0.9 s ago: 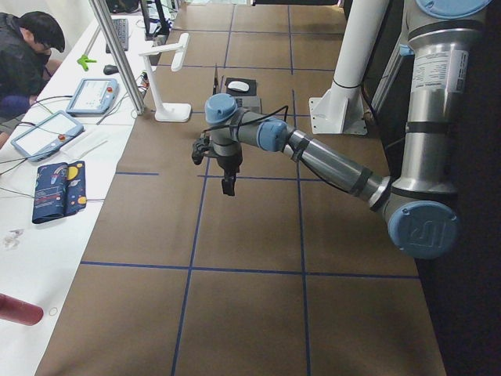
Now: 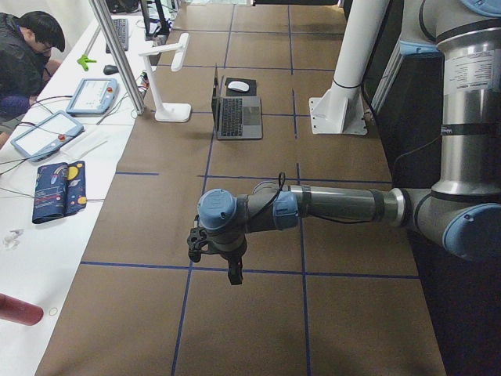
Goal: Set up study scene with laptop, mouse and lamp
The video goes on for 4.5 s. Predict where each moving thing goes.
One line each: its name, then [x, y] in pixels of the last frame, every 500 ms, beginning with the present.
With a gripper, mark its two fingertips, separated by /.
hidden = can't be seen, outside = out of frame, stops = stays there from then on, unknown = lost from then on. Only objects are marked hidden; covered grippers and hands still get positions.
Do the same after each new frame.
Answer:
robot's left gripper: [240, 279]/[239, 250] [244, 286]/[244, 257] [243, 290]/[245, 260] stops

